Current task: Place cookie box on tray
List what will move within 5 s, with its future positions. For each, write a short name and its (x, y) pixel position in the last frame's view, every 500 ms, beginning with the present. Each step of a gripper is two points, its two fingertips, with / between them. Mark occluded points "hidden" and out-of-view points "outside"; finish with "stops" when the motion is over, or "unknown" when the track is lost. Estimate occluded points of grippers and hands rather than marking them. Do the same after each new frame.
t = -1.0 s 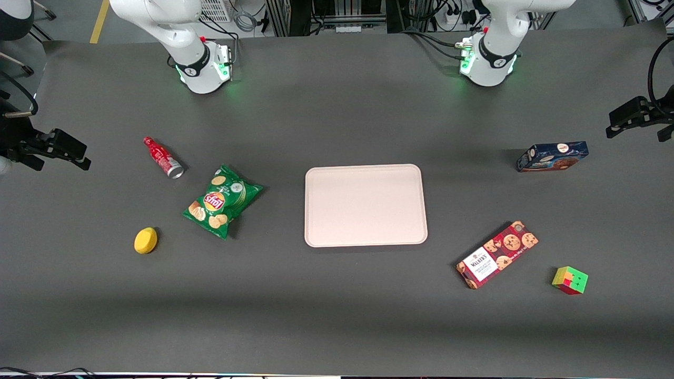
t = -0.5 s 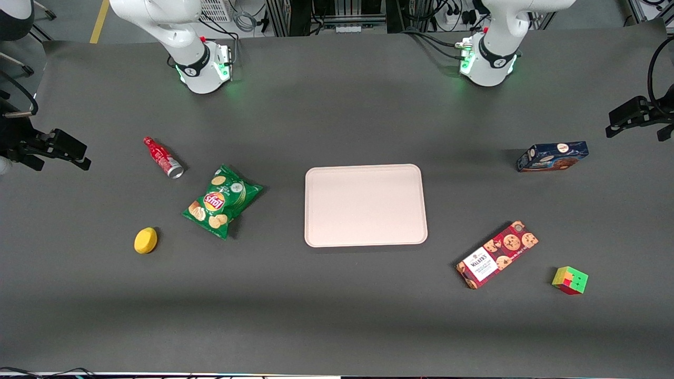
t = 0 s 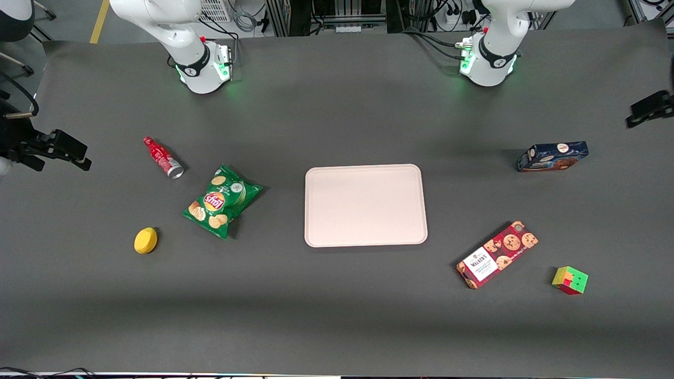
blue cookie box: (552, 157) (552, 157) (552, 157) (552, 157) (552, 157) (552, 157) (551, 155) (557, 164) (537, 156) (473, 173) (419, 201)
right gripper: (629, 126)/(628, 120) outside (635, 134)/(619, 128) (596, 149)/(584, 144) (578, 157)/(570, 149) (569, 164)/(562, 152) (561, 164)/(559, 149) (566, 172)/(569, 157) (540, 164)/(549, 149) (469, 178)/(485, 170) (412, 202)/(428, 199)

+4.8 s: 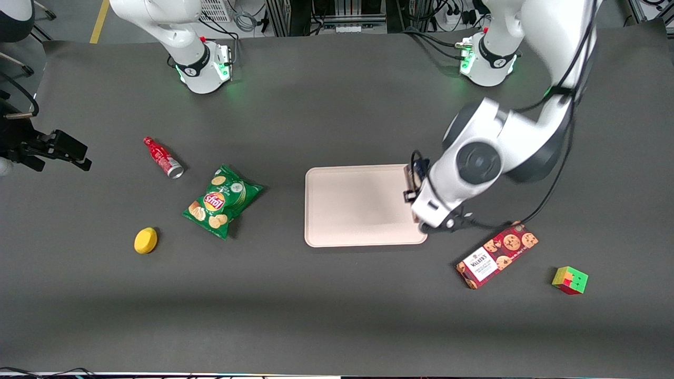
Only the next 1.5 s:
blue cookie box: (422, 198) (414, 205) stops
right gripper: (415, 200)/(432, 197) (407, 206)/(423, 203) (406, 207)/(424, 203) (455, 192)/(469, 182)

